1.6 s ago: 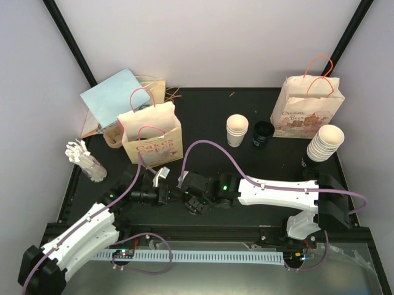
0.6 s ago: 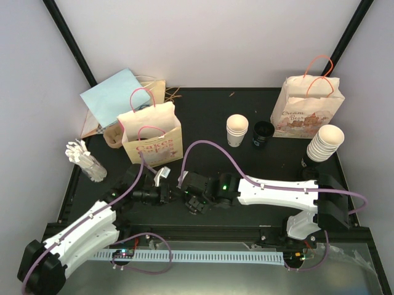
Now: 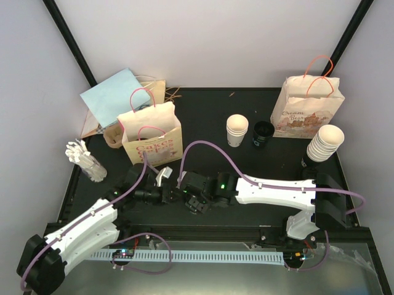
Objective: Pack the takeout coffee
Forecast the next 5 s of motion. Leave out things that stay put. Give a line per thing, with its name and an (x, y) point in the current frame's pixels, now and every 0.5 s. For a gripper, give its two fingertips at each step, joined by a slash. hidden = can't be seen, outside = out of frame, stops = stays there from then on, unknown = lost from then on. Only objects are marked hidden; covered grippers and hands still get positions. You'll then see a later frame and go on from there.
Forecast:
left gripper: (189, 189)/(189, 204) (189, 191)/(188, 206) (190, 193)/(188, 208) (190, 194)/(188, 208) (189, 194)/(188, 208) (189, 194)/(188, 208) (189, 194)/(188, 208) (187, 193)/(187, 207) (178, 187)/(180, 201) (183, 186)/(184, 200) (187, 185)/(185, 199)

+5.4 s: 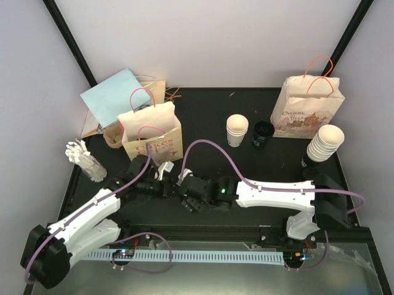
left gripper: (187, 184)/(186, 199) (184, 178)/(183, 191) (181, 181)/(179, 188) (195, 191)/(184, 205) (200, 194)/(186, 206) stops
right gripper: (183, 198)/(195, 209) (188, 197)/(200, 209) (209, 187)/(214, 199) (211, 186)/(217, 197) (212, 187)/(218, 199) (210, 188)/(215, 199) (207, 190)/(211, 201) (201, 190)/(205, 203) (193, 188)/(197, 203) stops

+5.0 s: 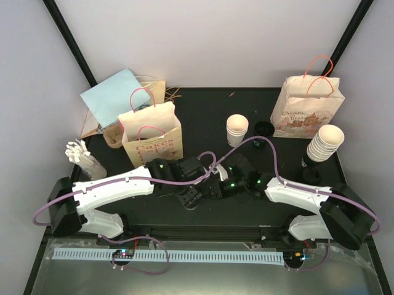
black lidded coffee cup: (190, 195) (191, 195) (193, 195) (195, 193) (203, 187) (211, 182) (216, 178) stops
left gripper: (199, 192)/(185, 204) (201, 191)/(186, 203) (202, 191)/(188, 203) (205, 189)/(190, 201) (213, 184)/(199, 195) (221, 178)/(207, 188) (227, 174)/(213, 184) stops
right gripper: (191, 186)/(195, 202) (193, 183)/(198, 198) (195, 181)/(201, 194) (200, 181)/(205, 194) (214, 182)/(218, 194) (228, 183)/(232, 193) (238, 183)/(241, 193) (238, 184)/(241, 193) (239, 183)/(242, 193) stops

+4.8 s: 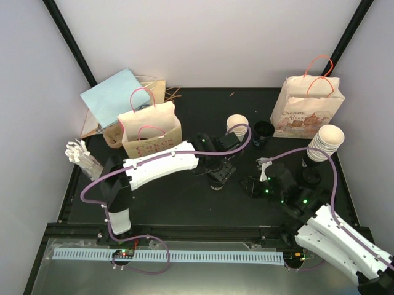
left gripper: (227, 172)/(214, 183) (226, 175)/(212, 185) (225, 176)/(211, 186) (201, 159)/(190, 173) (165, 137)/(158, 157) (155, 141)/(148, 161) (151, 144)/(143, 165) (150, 146)/(143, 167) (150, 146)/(142, 167) (148, 147)/(141, 168) (141, 141)/(137, 160)
right gripper: (240, 181)/(244, 191) (241, 181)/(244, 191) (241, 179)/(245, 190) (229, 176)/(234, 188) (209, 173)/(219, 187) (204, 176)/(218, 187) (204, 176)/(219, 186) (203, 176)/(219, 186) (203, 176)/(219, 186) (203, 176)/(220, 186) (203, 173)/(219, 184)

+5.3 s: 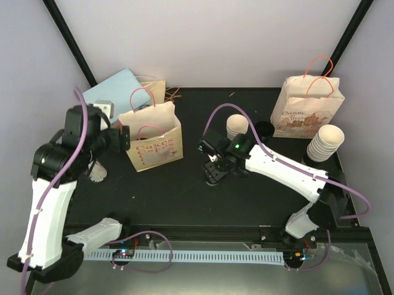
black lidded coffee cup: (213, 172) (213, 168) (213, 166) (213, 164) (216, 158) (227, 150) (243, 142) (225, 146) (203, 166) (202, 170) hidden
Cakes paper bag with pink handles: (152, 136) (152, 136) (153, 136) (155, 136) (163, 141) (175, 148) (188, 153) (193, 156) (194, 159) (194, 167) (194, 172)
black lidded coffee cup: hidden hidden hidden hidden (151, 153) (163, 159) (176, 163) (178, 162) (179, 163) (179, 166) hidden
brown pulp cup carrier: hidden hidden hidden hidden (166, 150) (178, 155) (190, 160) (192, 160) (193, 161) (193, 164) hidden
left gripper: (132, 130)/(131, 147) (141, 116)/(138, 128) (143, 116)/(139, 124) (143, 116)/(139, 120) (148, 121)/(144, 125) (160, 129)/(156, 134) (174, 135)/(170, 139) (179, 138)/(175, 142) (181, 144)/(177, 148) (185, 151)/(181, 154) (187, 157)/(184, 161)
right gripper: (204, 168)/(217, 181) (206, 163)/(218, 179) (209, 161)/(220, 178) (209, 159)/(220, 176) (214, 153)/(224, 171) (228, 144)/(236, 163) (244, 136)/(251, 157) (231, 136)/(234, 160) (206, 157)/(209, 177) (203, 162)/(205, 181) (201, 165)/(206, 181)

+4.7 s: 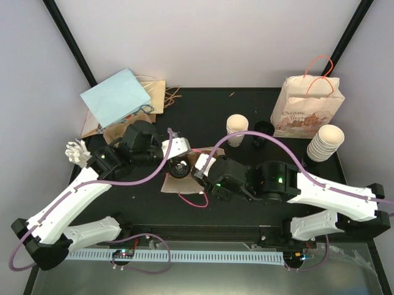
Cakes paper bag with pink handles: (194, 171) (193, 172) (193, 173) (191, 176) (190, 177) (191, 178) (193, 180) (196, 182) (199, 184) (201, 188) (201, 192)
left gripper: (187, 154)/(184, 158) (187, 159)/(184, 163) (186, 165)/(183, 168) (185, 167)/(183, 171) (185, 168)/(182, 171) (186, 167)/(183, 171) (188, 166)/(186, 169) (189, 167)/(187, 171) (191, 170)/(189, 174) (191, 172)/(189, 176) (191, 174)/(189, 178)
right gripper: (203, 163)/(204, 182) (200, 167)/(208, 180) (197, 170)/(212, 179) (194, 170)/(212, 177) (194, 170)/(212, 177) (196, 170)/(215, 176) (197, 170)/(217, 175) (199, 170)/(218, 175) (201, 171)/(220, 174) (203, 174)/(222, 175) (203, 178)/(222, 178)

